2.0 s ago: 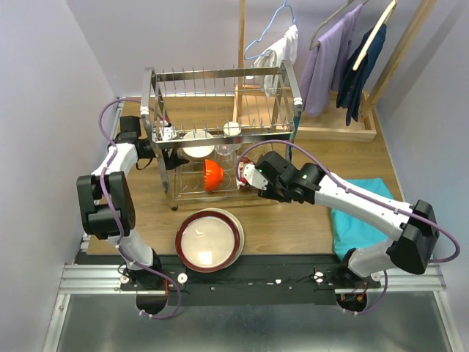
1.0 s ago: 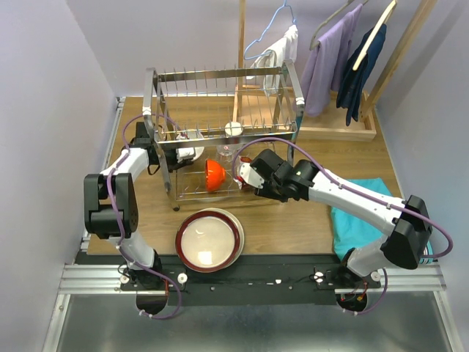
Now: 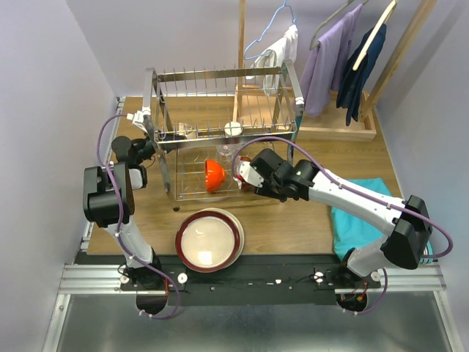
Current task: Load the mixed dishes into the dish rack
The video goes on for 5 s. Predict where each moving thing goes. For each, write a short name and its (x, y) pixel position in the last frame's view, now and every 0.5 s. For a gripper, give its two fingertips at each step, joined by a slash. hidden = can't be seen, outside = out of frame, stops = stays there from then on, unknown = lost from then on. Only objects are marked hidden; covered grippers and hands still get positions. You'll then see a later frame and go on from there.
beige mug: (188, 138) (190, 141) (192, 145) (191, 147) stops
robot's left gripper: (184, 135)/(184, 135) (184, 133)/(184, 133) (189, 133)/(189, 133) (177, 129)/(178, 126) (148, 128)/(157, 124) (121, 162)/(134, 157) (140, 177)/(157, 188) (147, 187)/(163, 203) (113, 202)/(137, 205) (106, 199)/(134, 201) (106, 197)/(134, 200)
robot's right gripper: (279, 190)/(282, 176) (277, 190)/(280, 176) (277, 190)/(280, 176) (277, 189)/(280, 175) (281, 189)/(285, 175) (278, 201)/(283, 186) (258, 213)/(267, 202) (237, 236)/(245, 231) (233, 233)/(243, 233) (236, 236)/(243, 236) (244, 230)/(244, 230)

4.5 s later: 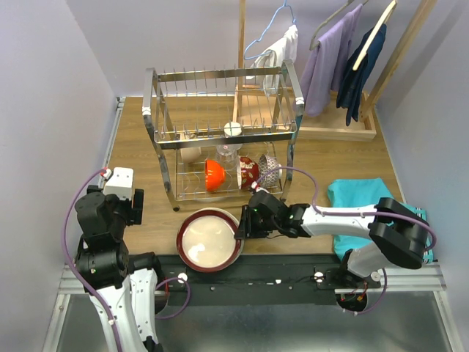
red-rimmed plate: (209, 241) (216, 242) (221, 236) (219, 222) (212, 181) (210, 101) (231, 44) (269, 40) (288, 59) (284, 77) hidden
robot's left gripper: (106, 199)/(134, 201) (106, 197)/(134, 200) (105, 192)/(134, 195) (102, 187)/(132, 189) (101, 177)/(132, 178) (102, 169)/(131, 169) (105, 167)/(134, 166) (112, 171)/(140, 170) (118, 174)/(145, 173) (118, 176)/(146, 175) (119, 181)/(147, 179)
robot's right gripper: (236, 236)/(243, 236) (244, 230)/(244, 230) (241, 216)/(241, 216) (235, 198)/(235, 198) (237, 161)/(237, 161) (233, 65)/(233, 65) (251, 22)/(251, 22) (279, 22)/(279, 22) (302, 40)/(302, 40) (287, 52)/(287, 52) (278, 60)/(284, 56)

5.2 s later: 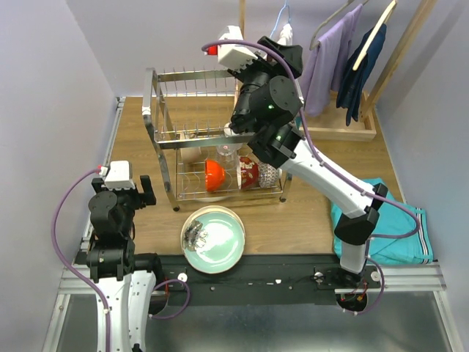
mint green flower plate: (213, 241) (213, 241) (213, 241) (213, 241) (213, 241) (216, 239) (226, 228) (225, 206) (209, 159) (229, 116) (250, 73)
robot's left gripper: (121, 182)/(149, 180) (133, 179)/(163, 193) (177, 196)/(192, 212) (162, 222)/(181, 221) (164, 223)/(176, 216) (151, 207)/(169, 201) (143, 200)/(163, 195) (130, 185)/(152, 180) (123, 179)/(146, 173) (124, 181)/(147, 175) (127, 183)/(148, 174)
robot's right gripper: (275, 60)/(297, 44) (329, 61)/(364, 48) (287, 132)/(310, 106) (244, 233)/(256, 219) (231, 239)/(249, 236) (237, 239)/(246, 240) (249, 216)/(249, 216) (247, 210)/(247, 210) (240, 128)/(240, 128) (272, 42)/(272, 42) (272, 59)/(272, 59)

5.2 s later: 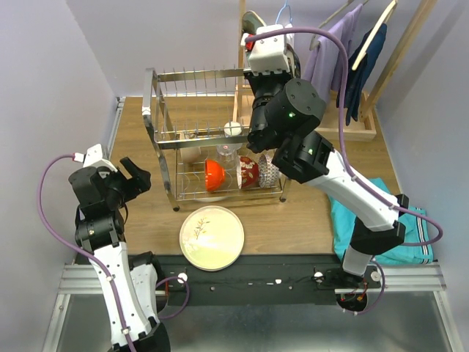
mint green flower plate: (259, 53) (258, 63) (254, 71) (255, 73) (267, 68) (271, 78) (274, 84) stops
white garment on blue hanger: (276, 51) (276, 51) (277, 51) (280, 51) (290, 50) (300, 49) (304, 47) stops
robot's left gripper: (127, 182)/(148, 172) (127, 180)/(147, 170) (126, 181)/(147, 170) (128, 180)/(149, 170) (128, 177)/(149, 167) (129, 177)/(149, 166) (130, 175)/(150, 165) (102, 147)/(129, 137) (75, 124)/(107, 113) (95, 163)/(123, 150) (118, 189)/(140, 174)
robot's right gripper: (282, 65)/(282, 65) (282, 73)/(282, 73) (271, 79)/(271, 79) (274, 80)/(274, 80) (291, 74)/(291, 74) (285, 78)/(285, 78) (269, 86)/(287, 84) (247, 118)/(266, 93) (248, 241)/(257, 217) (238, 244)/(257, 235) (225, 232)/(244, 231)

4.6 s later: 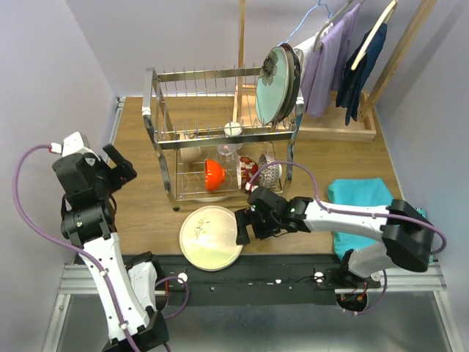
red-rimmed plate: (282, 84) (283, 84) (288, 82) stops
pale yellow sprig plate: (212, 238) (212, 238) (212, 238) (212, 238) (212, 233) (212, 228) (219, 230) (227, 233) (232, 237) (236, 240) (233, 241)
two-tier metal dish rack: (224, 136) (224, 136) (229, 137) stops
robot's left gripper: (106, 178)/(130, 164) (118, 189)/(140, 174) (118, 186)/(140, 171) (145, 214)/(162, 199) (175, 247)/(185, 239) (191, 247)/(191, 247) (196, 250)/(196, 250) (194, 251)/(203, 245) (188, 237)/(200, 231) (194, 240)/(194, 240) (199, 250)/(199, 250)
robot's right gripper: (238, 241)/(258, 235) (229, 231)/(247, 233) (245, 228)/(260, 230) (236, 237)/(253, 235) (228, 233)/(246, 234) (233, 233)/(245, 234) (236, 231)/(248, 230) (256, 231)/(256, 231) (265, 229)/(265, 229) (266, 231)/(266, 231) (259, 230)/(259, 230)

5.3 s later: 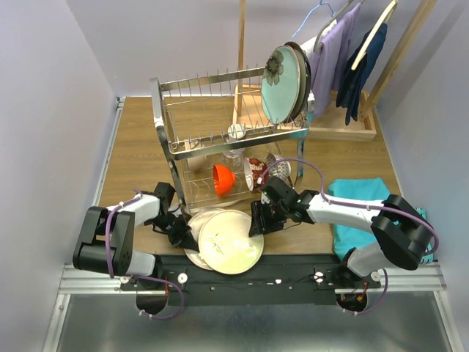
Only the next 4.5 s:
pale yellow sprig plate: (231, 242) (228, 253) (226, 268) (226, 270) (225, 270) (227, 271) (239, 280) (231, 248) (226, 188) (209, 126)
robot's left gripper: (200, 250)/(200, 250) (197, 245)/(197, 245) (197, 243)/(197, 243) (192, 236)/(192, 236) (190, 231)/(190, 231) (187, 229)/(187, 229) (174, 214)/(174, 214) (169, 206)/(169, 206) (165, 204)/(165, 204) (167, 209)/(167, 209)
robot's right gripper: (249, 235)/(260, 234) (245, 233)/(255, 233) (242, 236)/(245, 236) (243, 238)/(251, 237) (240, 244)/(246, 241) (245, 247)/(248, 245) (266, 263)/(266, 263) (256, 225)/(256, 225) (250, 166)/(250, 166) (237, 88)/(237, 88)

